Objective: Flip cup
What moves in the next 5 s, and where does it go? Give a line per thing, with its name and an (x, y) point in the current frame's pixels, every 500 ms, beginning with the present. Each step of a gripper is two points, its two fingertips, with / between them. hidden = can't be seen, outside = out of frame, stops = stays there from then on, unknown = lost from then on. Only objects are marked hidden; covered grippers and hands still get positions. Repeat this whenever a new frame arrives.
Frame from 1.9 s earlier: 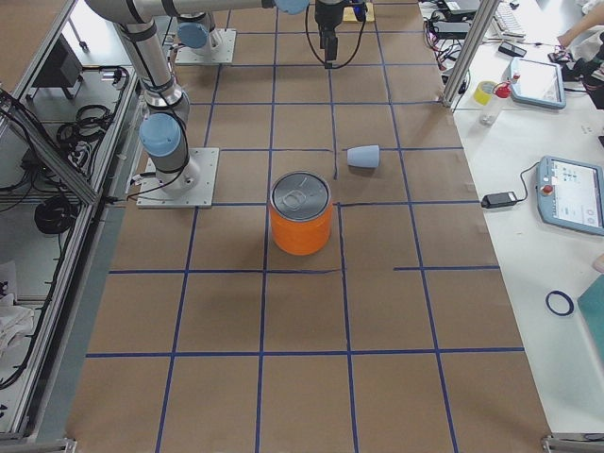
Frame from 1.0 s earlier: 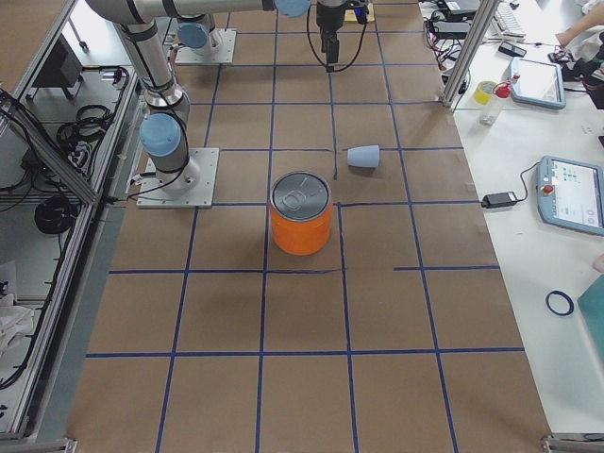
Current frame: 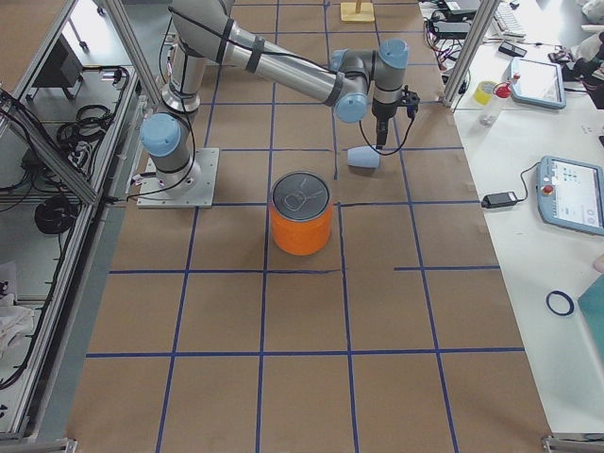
light blue cup: (363, 157) (363, 157) (363, 157) (363, 157) (367, 150) (363, 113) (348, 85) (344, 87) stops
robot's right gripper: (380, 129)/(380, 148) (374, 141)/(372, 160) (372, 150)/(370, 168) (371, 152)/(370, 170) (373, 146)/(375, 162) (369, 103)/(376, 118) (349, 79)/(362, 89) (340, 82)/(356, 86) (336, 83)/(353, 85) stops

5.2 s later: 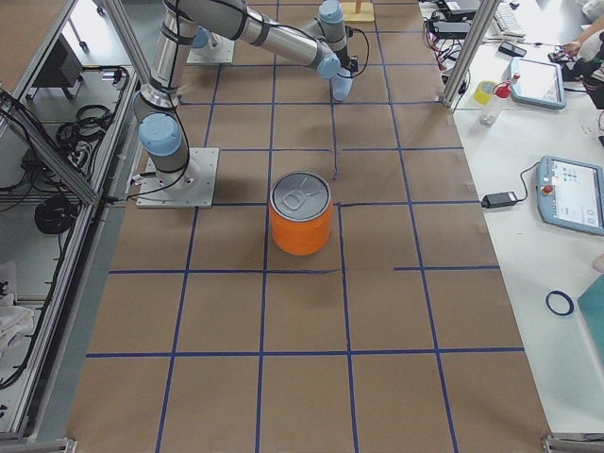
light blue cup: (342, 87) (342, 87) (342, 87) (342, 87) (342, 87) (342, 87) (344, 82) (348, 76) (351, 70) (360, 46) (368, 20)
robot's left gripper: outside outside/(331, 1) outside/(331, 7) (348, 28)/(349, 35) (354, 56)/(356, 59) (348, 72)/(350, 74) (345, 78)/(348, 80) (347, 80)/(349, 81) (357, 73)/(358, 73) (367, 55)/(368, 55) (374, 27)/(374, 28)
robot's right gripper: (334, 78)/(353, 79) (341, 66)/(360, 68) (348, 73)/(368, 82) (347, 72)/(363, 87) (344, 73)/(351, 92) (338, 69)/(340, 89) (333, 63)/(335, 84) (333, 64)/(335, 85) stops

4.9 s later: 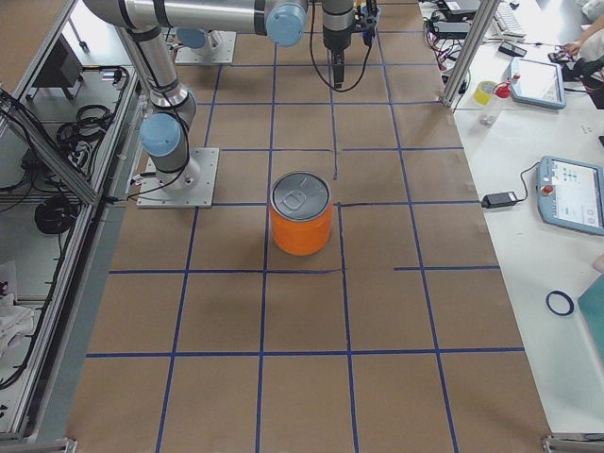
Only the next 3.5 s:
light blue cup: (369, 19) (363, 28) (358, 38) stops
robot's left gripper: (373, 29)/(374, 29) (368, 30)/(369, 31) (364, 38)/(365, 38) (363, 32)/(364, 38) (357, 6)/(360, 18) outside outside outside

